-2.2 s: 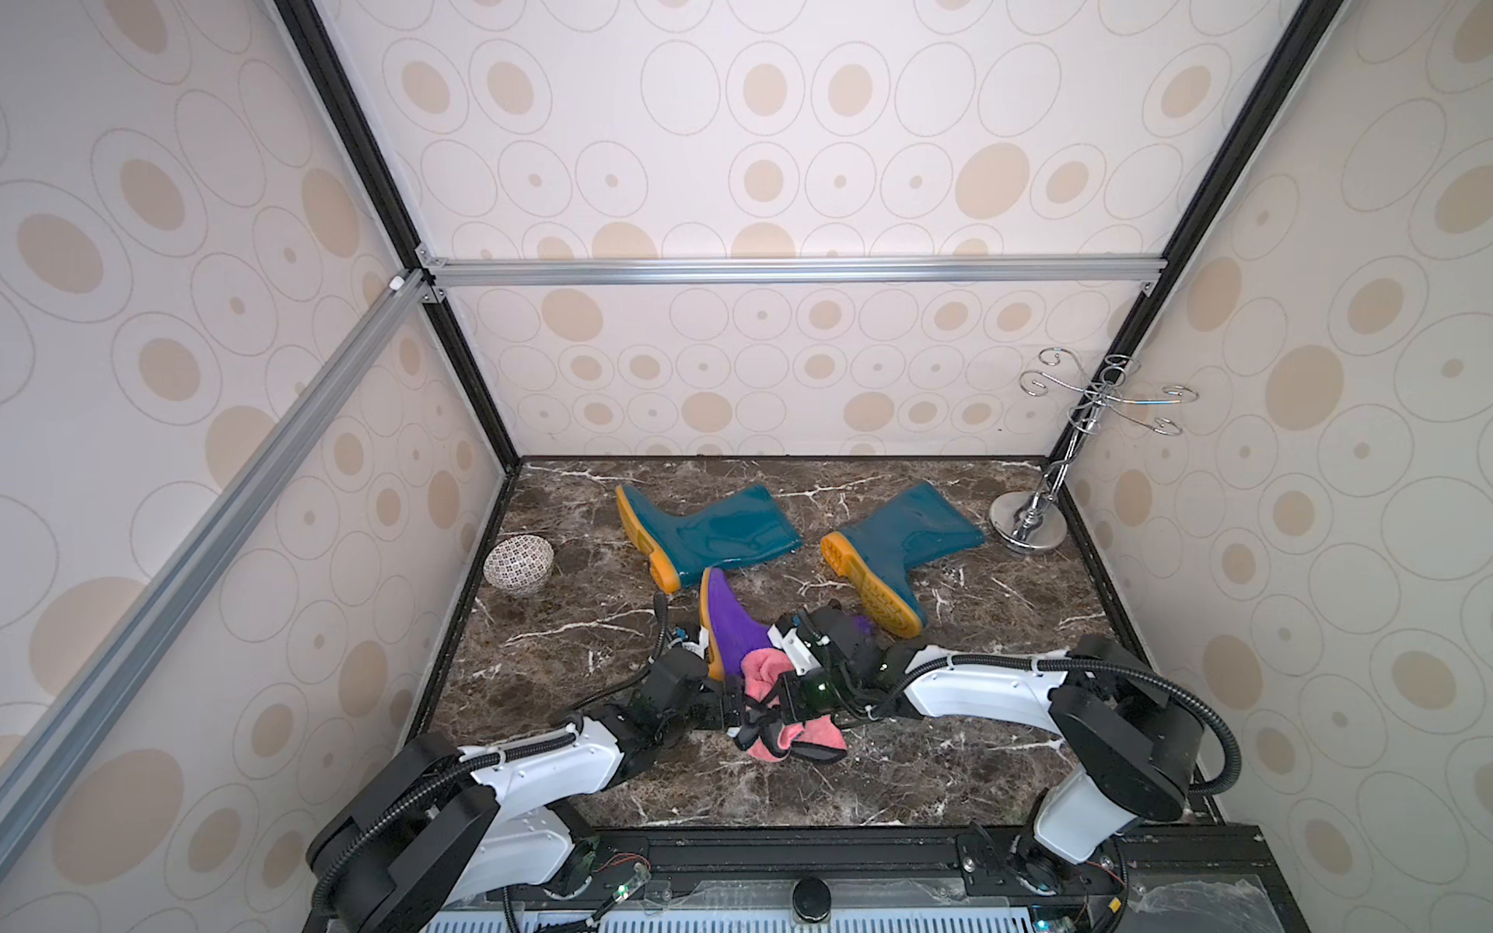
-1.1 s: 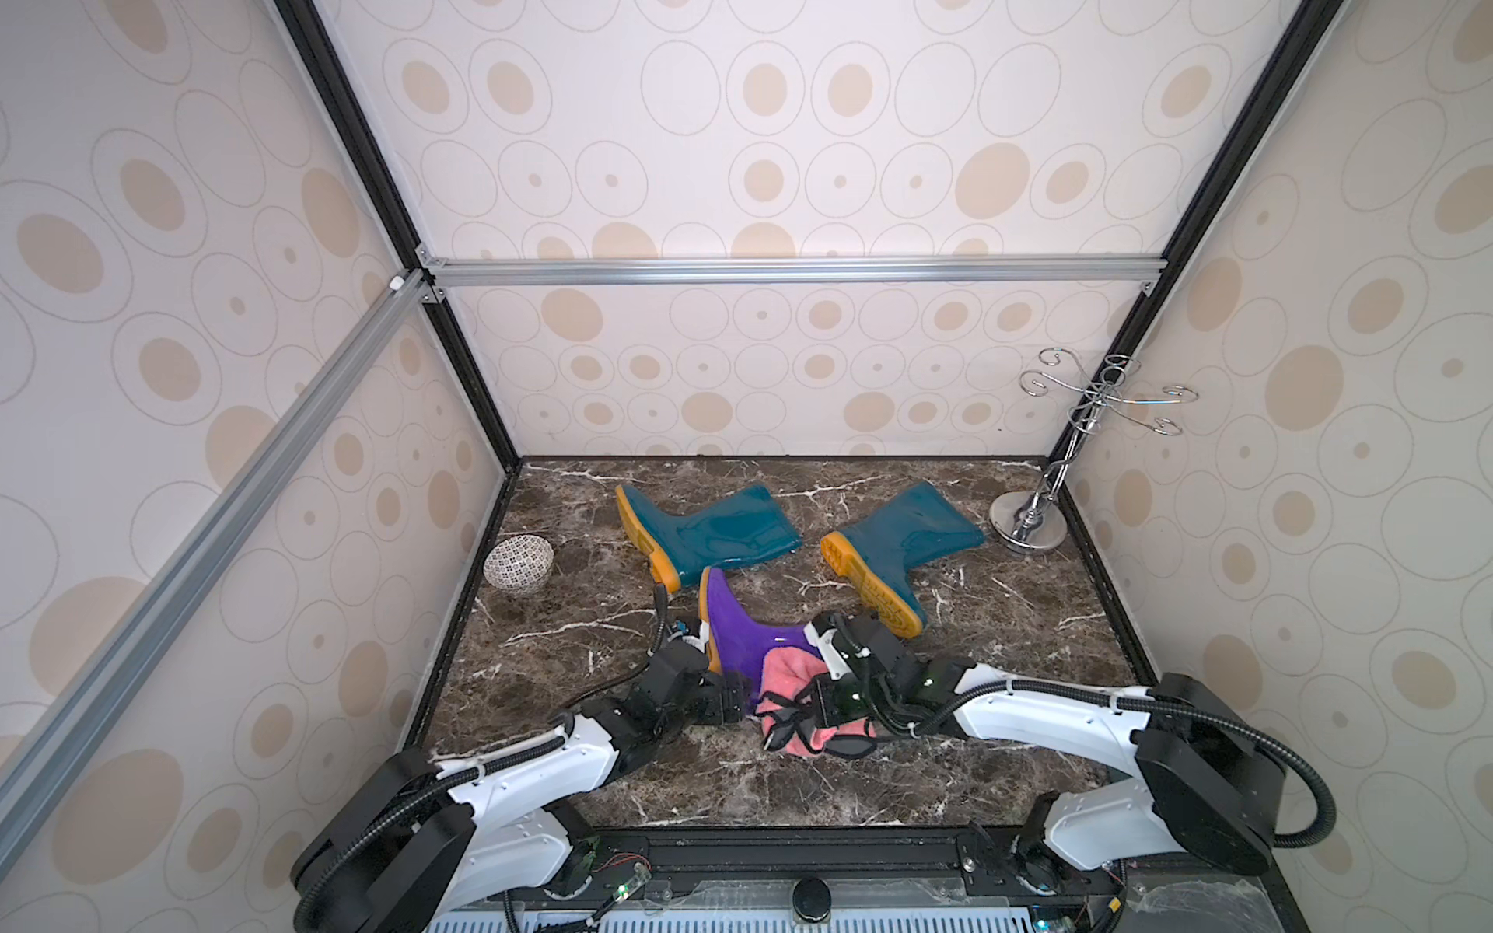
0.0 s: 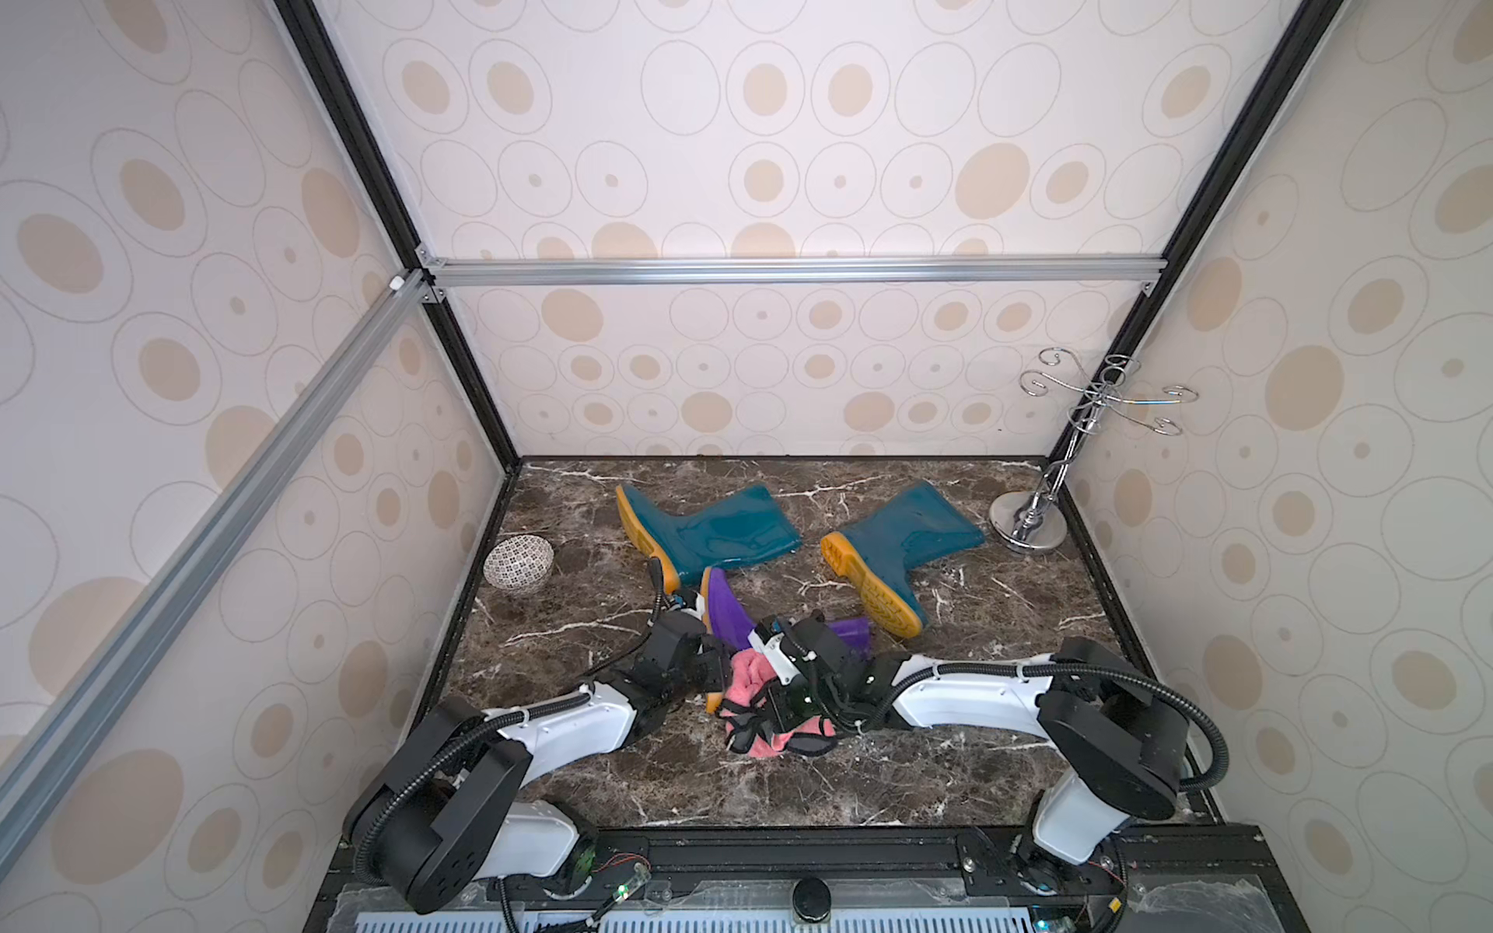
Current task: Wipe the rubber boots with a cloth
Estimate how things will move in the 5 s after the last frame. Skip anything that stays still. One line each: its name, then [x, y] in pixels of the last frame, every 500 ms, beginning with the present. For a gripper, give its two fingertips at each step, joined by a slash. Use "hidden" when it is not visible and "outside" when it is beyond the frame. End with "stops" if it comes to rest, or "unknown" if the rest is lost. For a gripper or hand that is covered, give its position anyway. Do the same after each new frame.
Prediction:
pink cloth: [772, 704] [788, 700] [776, 692] [763, 688] [754, 696] [743, 727] [730, 752] [767, 721] [832, 694] [822, 680] [796, 673]
right gripper: [751, 709]/[756, 723] [772, 702]/[777, 716] [762, 694]/[766, 708] [750, 690]/[755, 704] [734, 700]/[739, 714] [724, 730]/[729, 744] [714, 756]/[718, 770] [753, 724]/[757, 738] [815, 697]/[820, 711] [805, 684]/[810, 698] [781, 680]/[786, 694]

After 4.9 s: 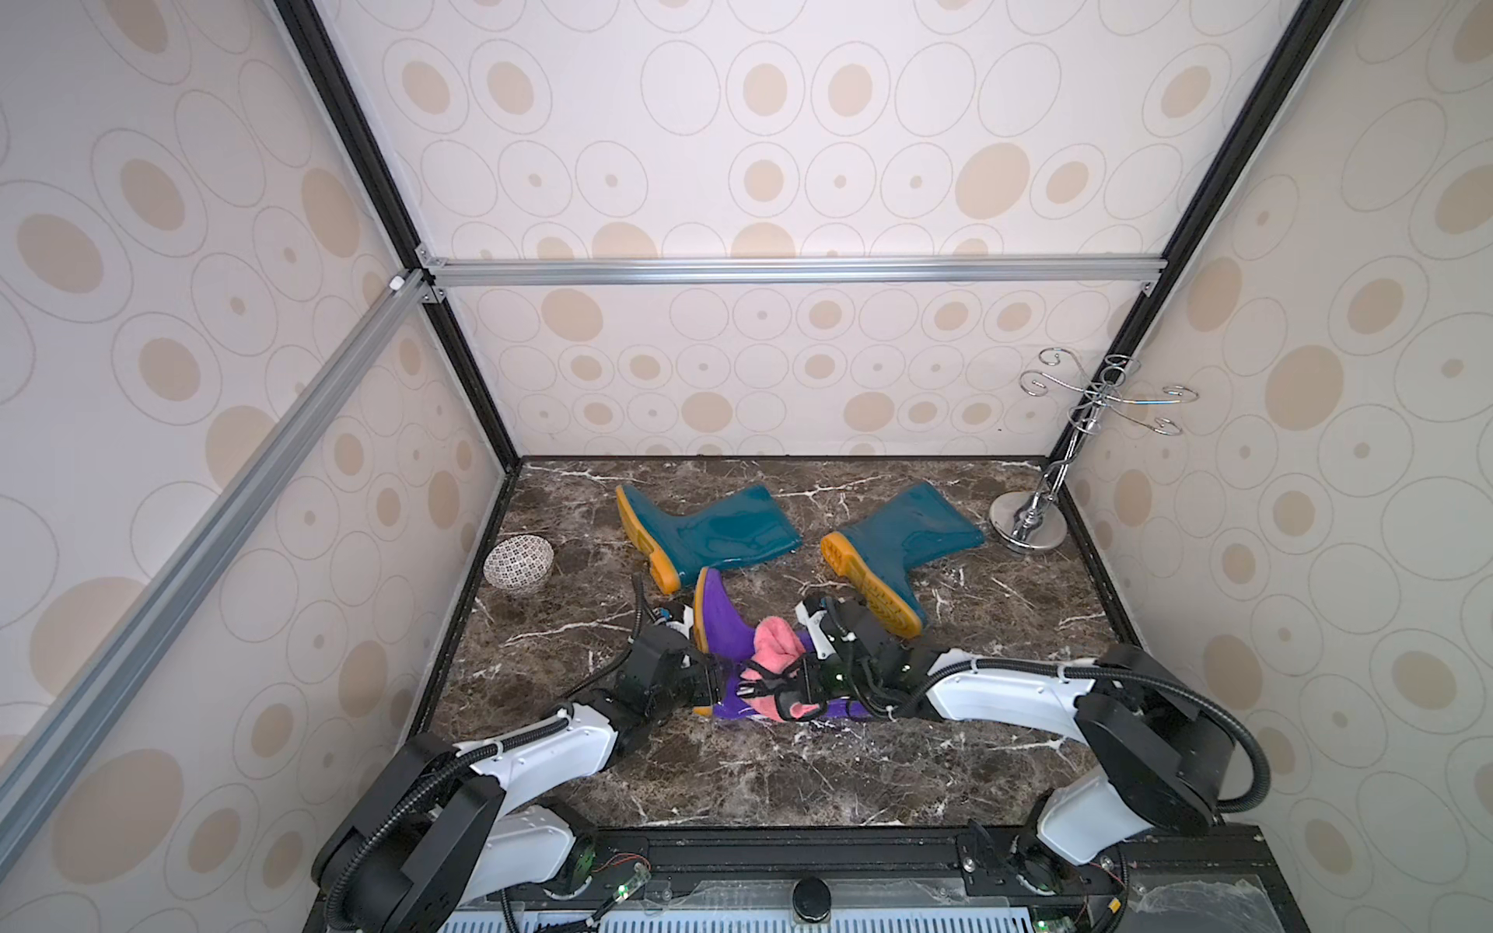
pink cloth: [784, 669] [842, 687] [779, 724] [727, 744] [740, 731] [776, 711] [836, 680] [796, 617] [738, 592] [716, 581] [729, 571]
right gripper: [770, 676]/[775, 690] [826, 696]/[831, 710] [766, 729]/[770, 743] [715, 746]/[720, 760] [728, 736]/[733, 750] [763, 718]/[767, 732] [821, 688]/[826, 702] [783, 626]/[788, 640] [726, 594]/[731, 608] [705, 580]/[709, 594] [717, 573]/[722, 587]

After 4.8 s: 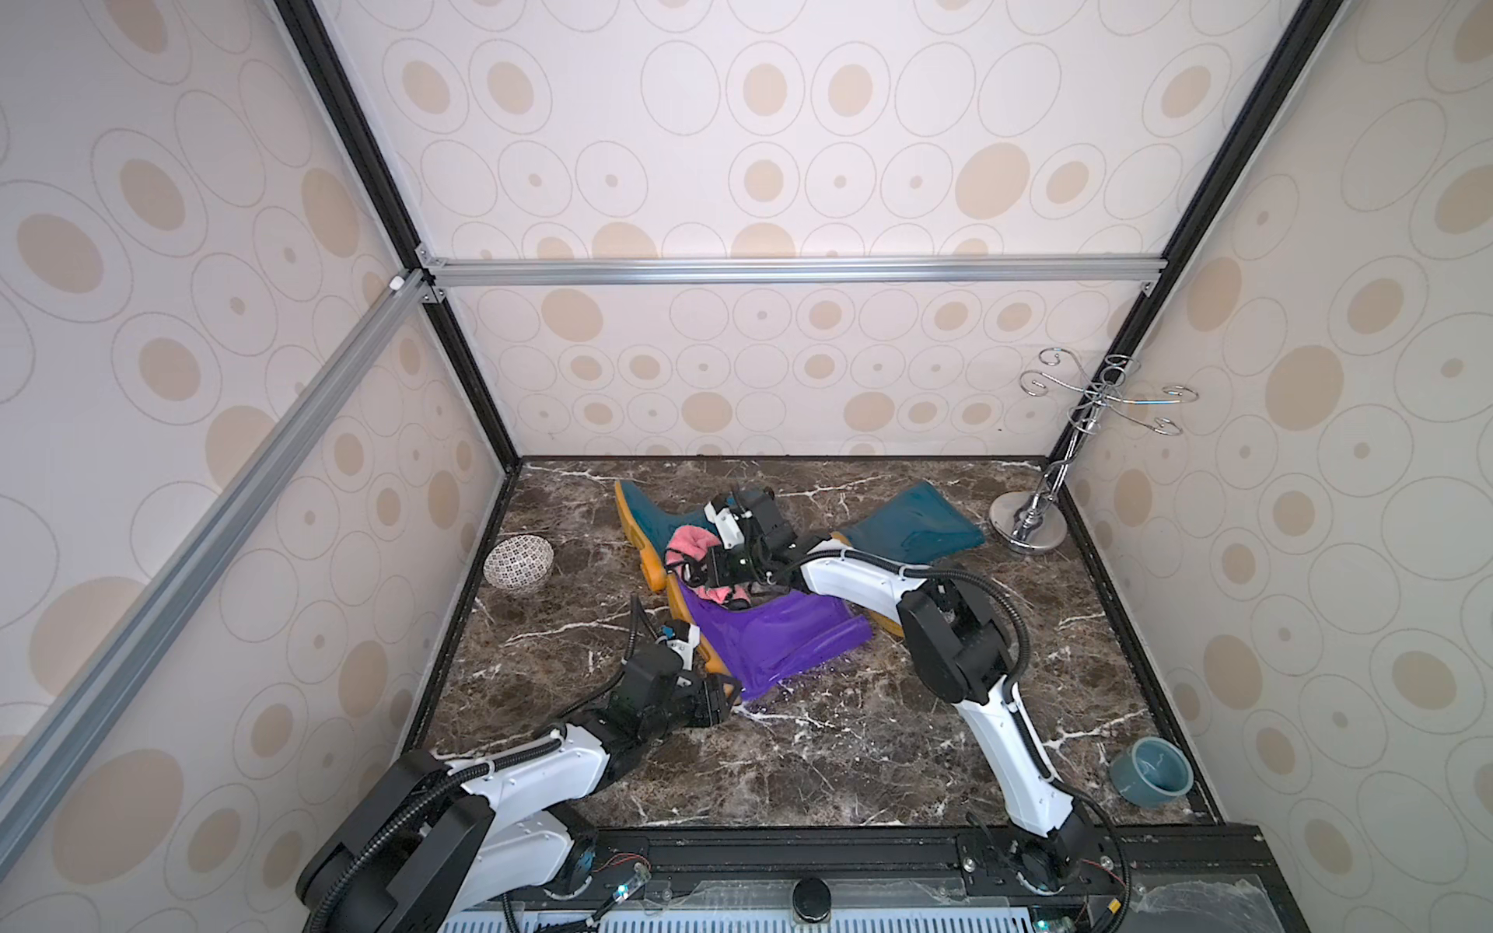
pink cloth: [705, 564] [765, 582] [810, 578] [746, 595] [745, 607] [807, 591] [876, 573] [979, 563] [1057, 570] [1071, 577] [1071, 580]
left gripper: [732, 709]/[725, 681] [731, 711]/[724, 683] [730, 711]/[723, 683] [732, 711]/[725, 683] [734, 711]/[727, 683] [732, 710]/[725, 682] [740, 697]/[734, 669] [786, 661]/[781, 633] [852, 680]/[849, 652] [864, 680]/[859, 655] [852, 675]/[849, 659]
right gripper: [693, 564]/[698, 578] [753, 586]/[758, 600] [795, 579]/[800, 593] [737, 600]/[742, 614] [734, 612]/[739, 626] [793, 600]/[798, 614] [859, 590]/[864, 604] [952, 582]/[955, 596] [1026, 589]/[1028, 603] [1039, 596]/[1041, 610] [1036, 599]/[1039, 613]

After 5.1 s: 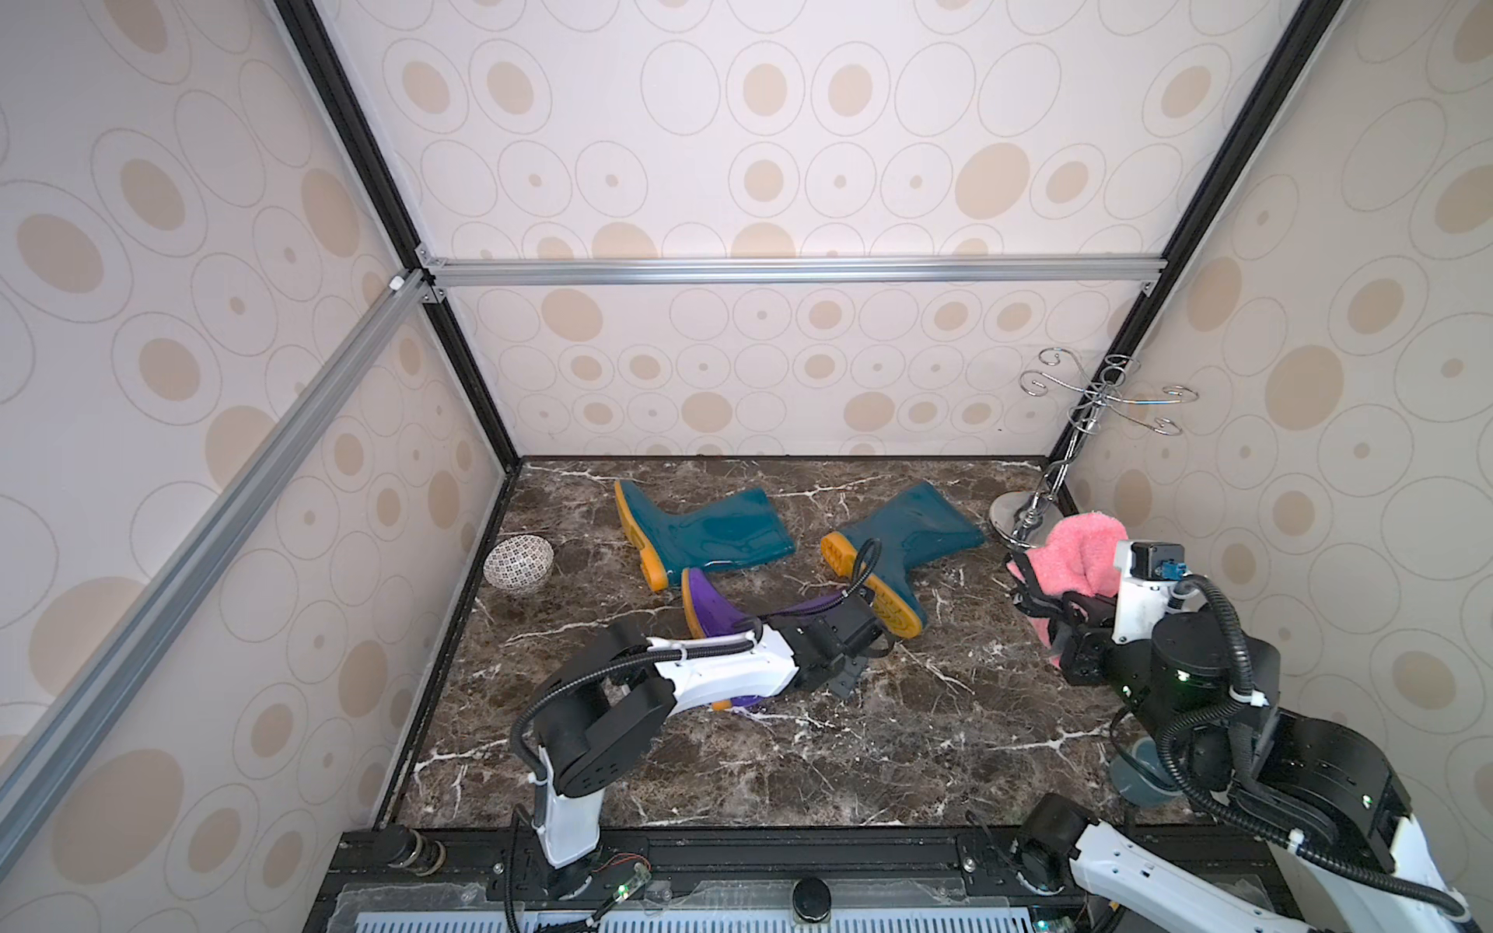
purple rubber boot: [770, 641] [752, 631] [693, 593] [625, 559] [631, 570] [637, 581] [628, 602] [625, 624] [635, 632] [636, 641] [635, 647]
pink cloth: [1071, 581] [1058, 577] [1023, 566] [989, 558] [976, 561] [964, 563] [952, 573] [941, 582] [931, 586] [923, 588] [919, 590]
left gripper: [849, 674]/[847, 660] [812, 635]/[809, 622] [717, 578]/[711, 568] [643, 558]/[633, 551] [646, 583]/[637, 575] [649, 608]/[640, 599] [641, 631]/[631, 622] [629, 645]/[616, 638] [636, 641]/[618, 629] [642, 641]/[619, 606] [645, 633]/[621, 596]
right gripper: [1036, 599]/[1038, 613] [1024, 596]/[1026, 610] [991, 584]/[994, 598] [959, 575]/[961, 589] [947, 578]/[949, 592] [935, 582]/[938, 596] [926, 592]/[928, 606] [915, 600]/[918, 614] [908, 602]/[910, 616] stops

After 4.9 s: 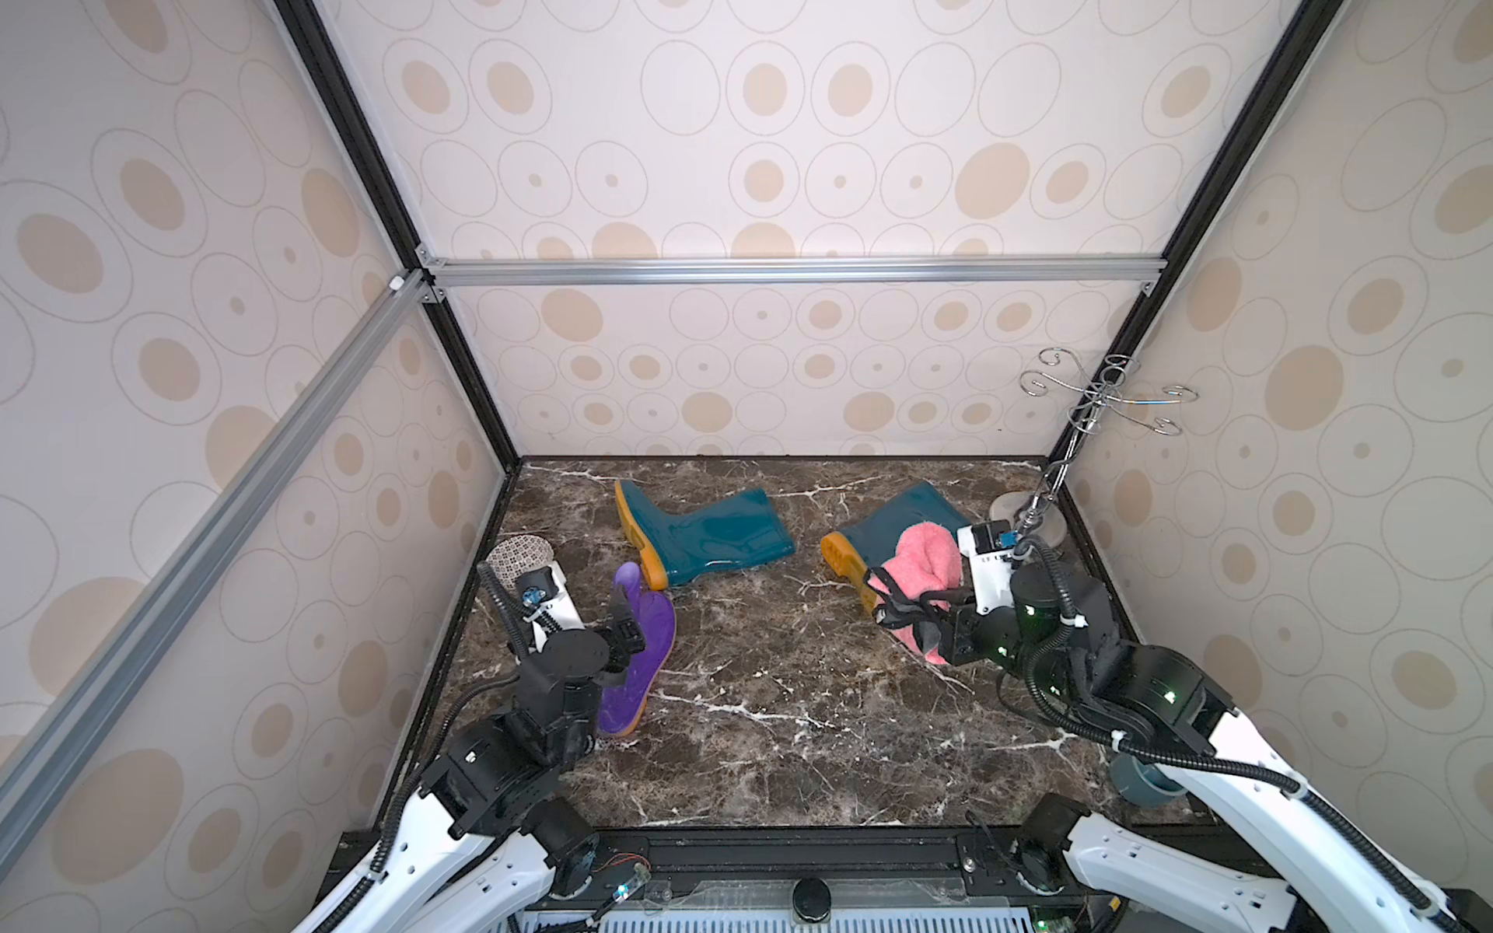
pink cloth: [919, 590] [918, 590] [945, 585] [995, 586] [1011, 589] [1015, 588] [1007, 586] [998, 586] stops
left gripper: [646, 641]/[623, 606] [646, 601]/[621, 557] [718, 556]/[709, 514] [805, 543]/[808, 499] [830, 555]/[837, 511] [826, 563]/[831, 519] [816, 564]/[818, 523] [805, 562]/[806, 528] [796, 557]/[798, 536] stops
right gripper: [898, 606]/[900, 620] [897, 606]/[899, 620] [921, 602]/[923, 616] [967, 602]/[969, 616] [983, 606]/[986, 620] [987, 606]/[989, 620] [979, 604]/[981, 618] [970, 603]/[972, 617] stops

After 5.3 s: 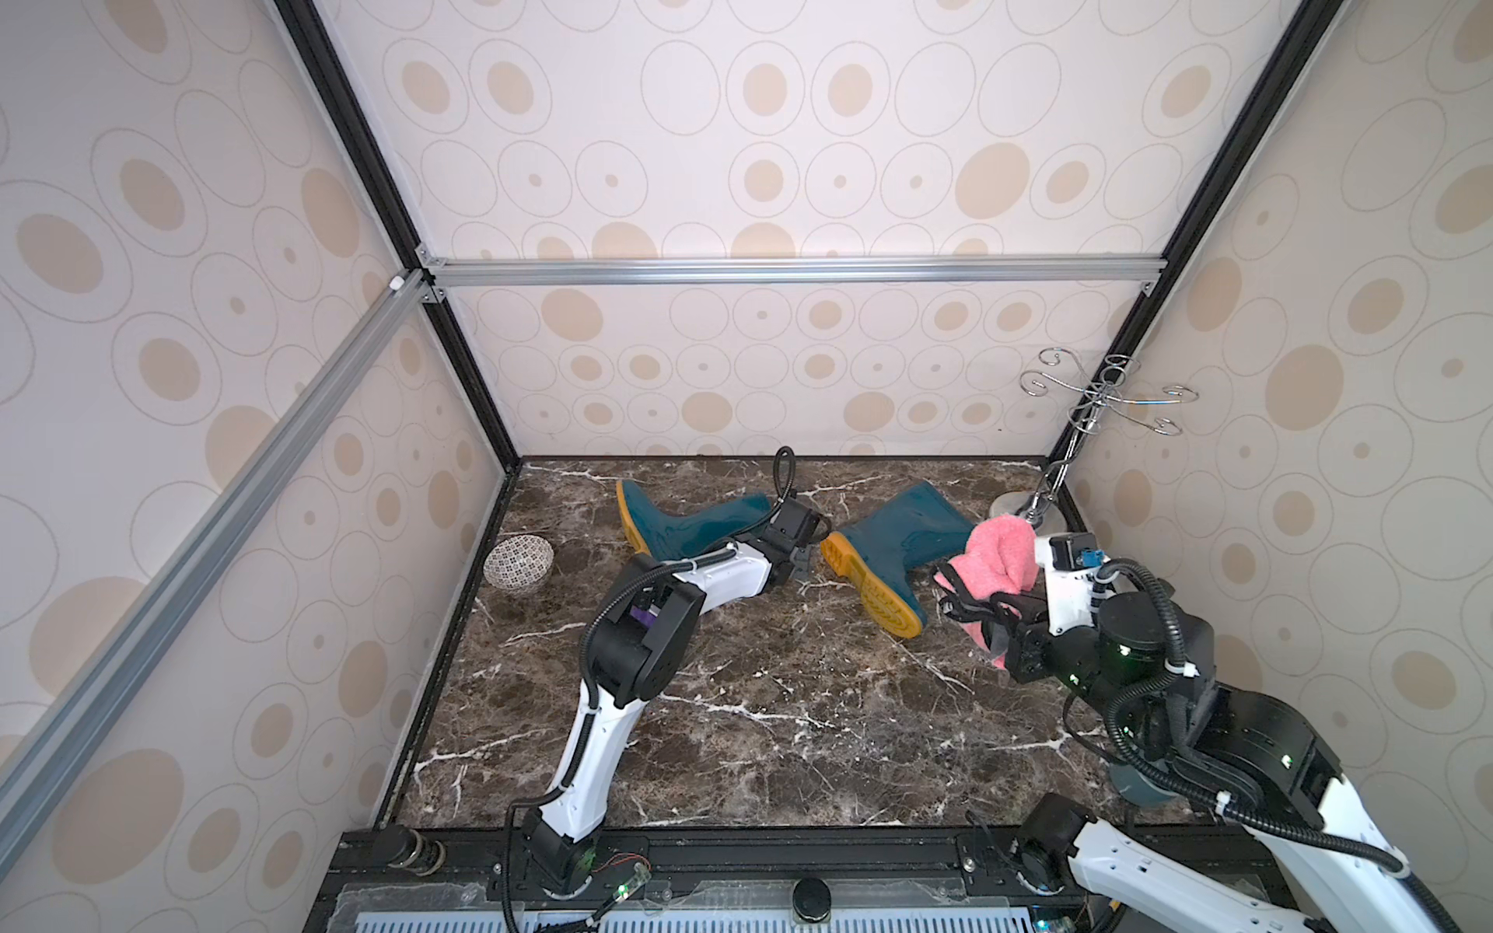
pink cloth: [989, 588] [989, 588] [1005, 585] [992, 591] [975, 597] [935, 620] [897, 654] [872, 685] [849, 696] [835, 697] [835, 697]
teal rubber boot: [705, 539] [732, 541] [751, 555] [785, 597] [814, 640] [815, 671] [810, 689] stops
left gripper: [800, 562]/[800, 548] [821, 574]/[821, 560] [835, 595]/[835, 581] [857, 658]/[860, 644] [872, 726]/[878, 712] [855, 776]/[864, 762] [851, 757]/[853, 731] [833, 702]/[832, 669] [812, 674]/[813, 641] [787, 641]/[791, 605] [729, 630]/[737, 589]
right gripper: [963, 604]/[966, 618] [963, 604]/[966, 618] [977, 602]/[980, 616] [965, 607]/[967, 621] [949, 613]/[951, 627] [913, 638]/[915, 652] [879, 670]/[881, 684] [855, 699]/[857, 713] [833, 710]/[835, 724] [819, 711]/[821, 725] [819, 711]/[821, 725]

